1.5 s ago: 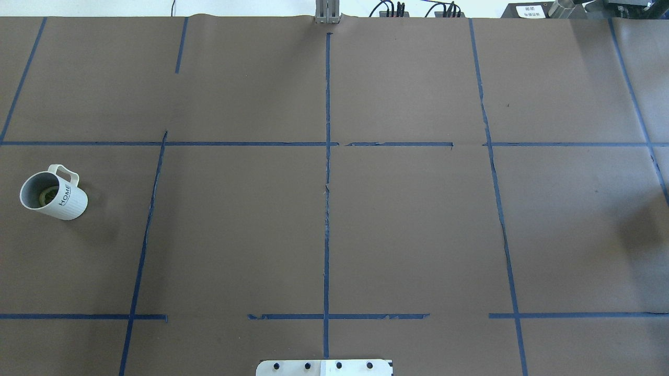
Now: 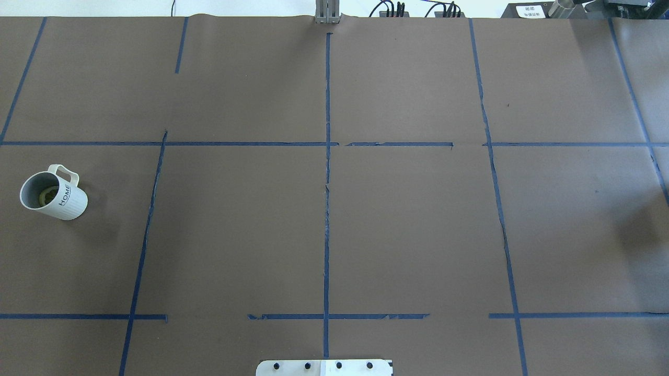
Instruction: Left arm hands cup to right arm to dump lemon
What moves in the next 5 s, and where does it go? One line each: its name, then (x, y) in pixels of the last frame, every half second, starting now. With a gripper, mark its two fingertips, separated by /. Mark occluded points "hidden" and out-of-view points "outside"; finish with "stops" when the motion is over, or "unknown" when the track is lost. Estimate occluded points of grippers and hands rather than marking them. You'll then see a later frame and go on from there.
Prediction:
white mug: (55, 194) (55, 194) (55, 194) (55, 194) (56, 194) (63, 195) (64, 186) (104, 145) (158, 150) (233, 163) (258, 159)
lemon slice: (48, 195) (48, 195) (48, 195) (48, 195) (49, 195) (55, 196) (56, 188) (97, 147) (150, 153) (224, 164) (251, 160)
robot's left gripper: outside outside outside/(18, 172) outside/(37, 183) (15, 185)/(36, 187) (37, 190)/(39, 191) (40, 171)/(42, 171) (72, 146)/(74, 146) (150, 163)/(152, 162) (215, 166)/(217, 165) (248, 155)/(250, 154)
robot's right gripper: outside outside outside outside outside outside outside outside (611, 129)/(634, 102) (473, 130)/(496, 102) (378, 160)/(400, 125)

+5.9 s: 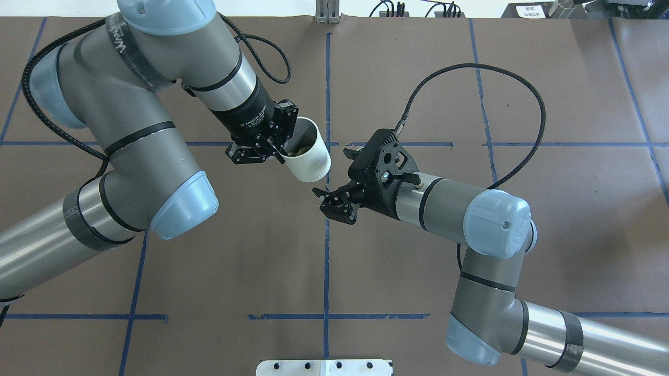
white mug: (305, 150) (317, 159) (325, 164) (331, 166) (333, 167) (332, 166) (333, 167) (355, 158) (445, 128) (562, 135) (647, 164)
lemon slice: (301, 150) (313, 160) (321, 167) (329, 171) (333, 172) (333, 172) (335, 171) (350, 167) hidden hidden hidden
robot's left gripper: (282, 159)/(283, 158) (291, 167)/(293, 165) (302, 179)/(304, 177) (310, 182)/(312, 181) (312, 183)/(314, 181) (310, 185)/(319, 178) (267, 174)/(309, 141) (215, 176)/(259, 158) (180, 181)/(225, 182) stops
robot's right gripper: (315, 190)/(343, 154) (314, 189)/(343, 155) (313, 189)/(343, 155) (314, 189)/(344, 155) (314, 189)/(343, 155) (315, 188)/(342, 156) (318, 189)/(344, 157) (339, 180)/(366, 151) (424, 148)/(455, 127) (536, 145)/(570, 133) (649, 165)/outside

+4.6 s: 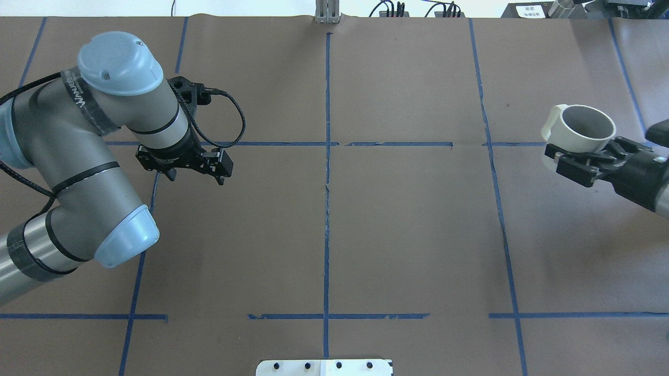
white mug: (577, 136) (657, 169) hidden hidden hidden hidden hidden hidden hidden hidden hidden
robot's left gripper: (176, 176)/(220, 180) (180, 179)/(225, 179) (184, 182)/(229, 183) (187, 184)/(232, 184) stops
robot's right gripper: (550, 147)/(583, 136) (664, 168)/outside outside outside outside outside outside outside outside outside outside

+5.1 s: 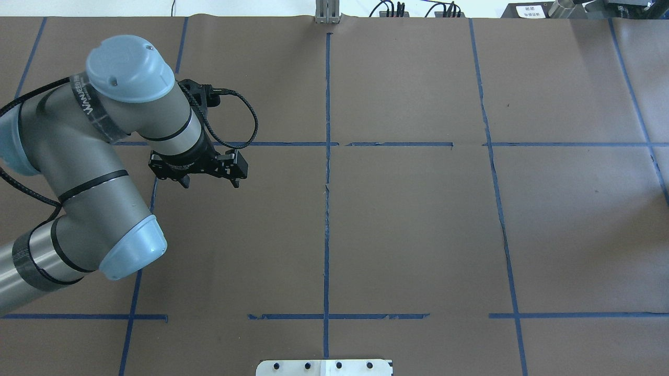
white mug: hidden hidden hidden hidden (667, 120) (563, 117) (472, 129) (394, 147) (347, 161) stops
robot's left gripper: (190, 183)/(235, 183) (190, 183)/(235, 183) (190, 183)/(236, 183) (189, 183)/(234, 184) (188, 184)/(234, 184) (191, 182)/(236, 182) (203, 169)/(249, 164) (238, 154)/(285, 140) (272, 155)/(316, 133) (288, 164)/(329, 142) (296, 177)/(334, 157)
robot's right gripper: outside outside outside outside outside (539, 122)/(566, 106) (431, 139)/(456, 117) (355, 165)/(382, 143) (331, 175)/(361, 153) (326, 175)/(356, 153) (325, 175)/(355, 153)

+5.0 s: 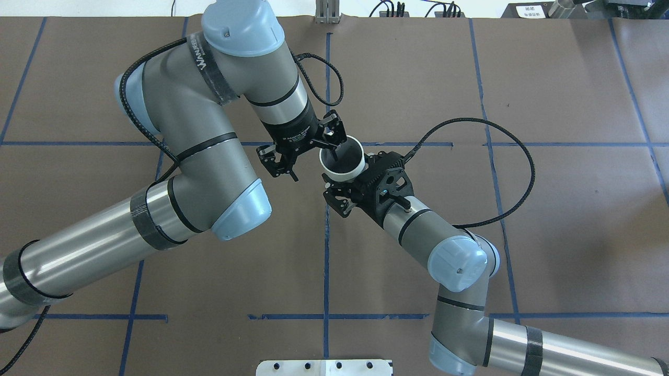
white mug: (343, 162) (343, 162) (343, 163) (343, 163) (343, 163) (344, 163) (345, 163) (346, 163) (344, 163) (342, 163) (306, 153)
robot's left gripper: (295, 177)/(334, 157) (306, 176)/(333, 160) (315, 172)/(338, 159) (320, 170)/(336, 161) (320, 171)/(335, 162) (321, 174)/(335, 166) (329, 174)/(330, 173) (329, 174)/(331, 173) (326, 175)/(327, 174) (324, 175)/(326, 175) (311, 160)/(312, 159)

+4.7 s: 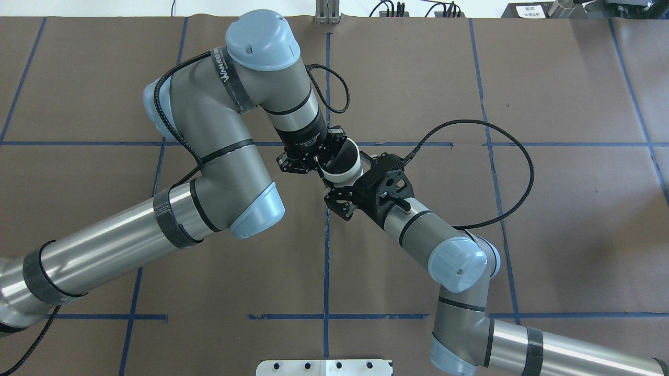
white mug: (341, 163) (282, 146) (224, 130) (167, 121) (115, 140) (64, 158) (37, 174) (43, 174) (54, 178) (60, 186) (60, 186)
robot's left gripper: (321, 173)/(323, 172) (299, 145)/(301, 144) (238, 123)/(240, 122) (141, 120)/(143, 120) (58, 132)/(61, 132) (11, 154)/(14, 154) (8, 174)/(10, 174) (16, 174)/(18, 174) (29, 180)/(31, 179) (30, 185)/(41, 185) (1, 174)/(41, 177)
robot's right gripper: (326, 179)/(359, 155) (327, 180)/(360, 155) (325, 176)/(359, 152) (332, 166)/(366, 143) (356, 150)/(389, 130) (419, 123)/(455, 108) (495, 112)/(533, 94) (534, 126)/(572, 108) (542, 128)/(581, 112) (543, 129)/(581, 113) (562, 124)/(602, 109)

